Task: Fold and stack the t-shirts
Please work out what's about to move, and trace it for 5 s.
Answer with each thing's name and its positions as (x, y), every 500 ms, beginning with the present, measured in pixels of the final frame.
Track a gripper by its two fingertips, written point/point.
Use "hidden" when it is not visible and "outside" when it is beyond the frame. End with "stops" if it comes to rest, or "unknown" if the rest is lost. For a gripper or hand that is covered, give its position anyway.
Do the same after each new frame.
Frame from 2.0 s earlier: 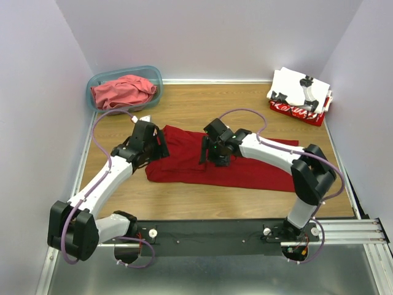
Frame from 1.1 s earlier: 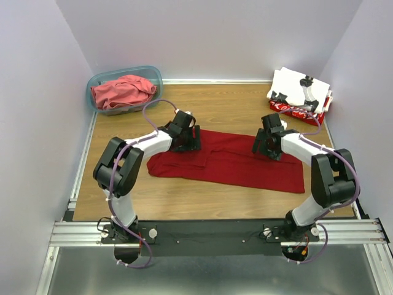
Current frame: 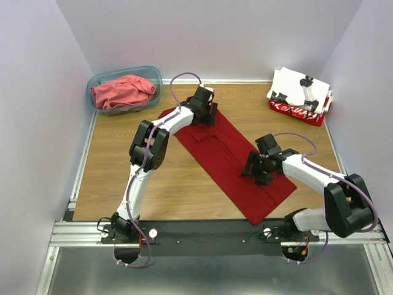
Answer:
dark red t-shirt: (230, 159) (224, 153) (222, 151) (222, 151) (223, 151) (220, 149) (217, 146) stops
robot's left gripper: (196, 120)/(210, 122) (197, 111)/(210, 115) (191, 114)/(206, 116) (190, 131)/(205, 131) (195, 128)/(209, 128) (198, 122)/(211, 123) (195, 116)/(208, 118) (191, 109)/(206, 110) (183, 157)/(199, 159) (183, 184)/(199, 185) (186, 192)/(201, 193)
robot's right gripper: (242, 176)/(255, 182) (234, 178)/(247, 185) (236, 167)/(252, 175) (244, 177)/(262, 183) (240, 178)/(257, 185) (227, 182)/(243, 190) (216, 184)/(232, 191) (217, 174)/(235, 181) (238, 188)/(255, 196) (246, 194)/(258, 199) (249, 197)/(251, 198)

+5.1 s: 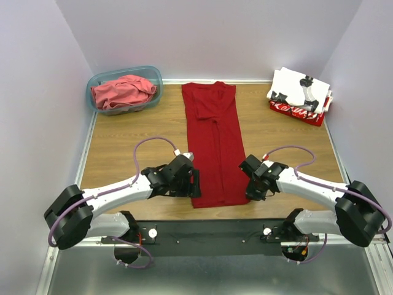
dark red t-shirt: (217, 146) (217, 146) (217, 146) (216, 145) (215, 139) (215, 131) (215, 126) (214, 122) stops
robot's left gripper: (186, 194)/(201, 195) (193, 202)/(200, 203) (193, 206)/(198, 206) (196, 204)/(196, 204) (199, 184)/(199, 184) (197, 165)/(197, 165) (193, 140)/(193, 140) (190, 129)/(190, 129) (182, 122)/(197, 122) (178, 133)/(193, 133) (181, 150)/(196, 149)
robot's right gripper: (248, 197)/(250, 197) (247, 197)/(247, 197) (247, 197)/(247, 197) (247, 198)/(247, 198) (240, 182)/(240, 182) (244, 155)/(244, 155) (242, 139)/(242, 139) (241, 129)/(241, 129) (230, 117)/(244, 122) (234, 116)/(249, 120) (241, 148)/(252, 151)

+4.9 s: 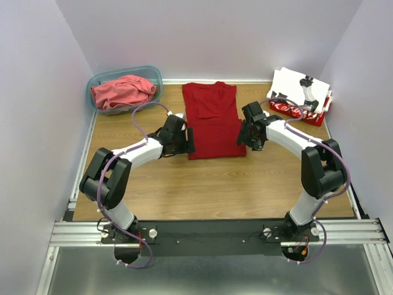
dark red t-shirt: (214, 121) (214, 121) (214, 121) (214, 121) (214, 121) (214, 121) (216, 129) (217, 148) (219, 163) stops
robot's left gripper: (180, 150)/(195, 149) (181, 153)/(195, 152) (180, 155)/(195, 153) (183, 157)/(194, 156) (188, 156)/(193, 155) (194, 157)/(194, 157) (195, 163)/(195, 163) (200, 177)/(200, 177) (201, 193)/(201, 193) (200, 184)/(200, 184) (195, 170)/(195, 170)
robot's right gripper: (240, 145)/(252, 149) (241, 152)/(250, 155) (241, 154)/(242, 155) (241, 155)/(241, 155) (241, 155)/(241, 155) (241, 155)/(241, 155) (247, 155)/(247, 155) (252, 170)/(252, 170) (258, 170)/(258, 170) (260, 159)/(260, 159) (253, 147)/(253, 147)

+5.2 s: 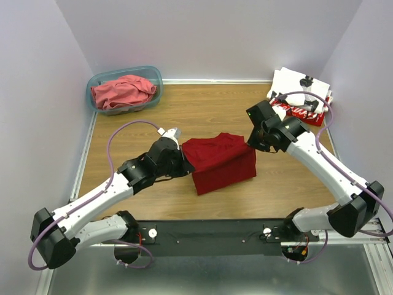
dark red t-shirt: (221, 162) (221, 158) (221, 157) (221, 157) (221, 157) (221, 157) (220, 158) (219, 158) (220, 151) (229, 124) (245, 108)
robot's left gripper: (194, 168)/(194, 168) (180, 150)/(187, 149) (169, 133)/(186, 130) (174, 151)/(190, 149) (179, 155)/(194, 153) (185, 155)/(198, 154) (193, 155)/(204, 154) (197, 155)/(209, 154) (191, 142)/(206, 142) (178, 149)/(194, 149) (173, 161)/(188, 160)
robot's right gripper: (252, 145)/(252, 145) (243, 130)/(246, 131) (233, 120)/(252, 125) (246, 136)/(261, 141) (242, 145)/(254, 149) (237, 147)/(247, 151) (225, 149)/(234, 152) (224, 155)/(224, 155) (229, 144)/(229, 144) (240, 116)/(240, 116) (254, 97)/(254, 97)

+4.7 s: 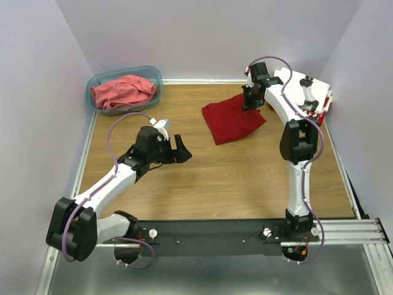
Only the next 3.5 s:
dark red t-shirt: (233, 119) (251, 102) (269, 89) (283, 80) (293, 76) (297, 79) (298, 85) (300, 88)
robot's left gripper: (176, 155)/(191, 154) (171, 166)/(187, 165) (170, 171)/(185, 168) (170, 171)/(185, 169) (170, 171)/(185, 169) (170, 172)/(185, 169) (170, 171)/(185, 169) (163, 157)/(179, 155)
robot's right gripper: (245, 110)/(245, 110) (260, 93)/(260, 93) (273, 79)/(273, 79) (289, 72)/(289, 72) (305, 69)/(305, 69) (311, 72)/(311, 72) (334, 62)/(349, 76) (320, 95)/(337, 109)

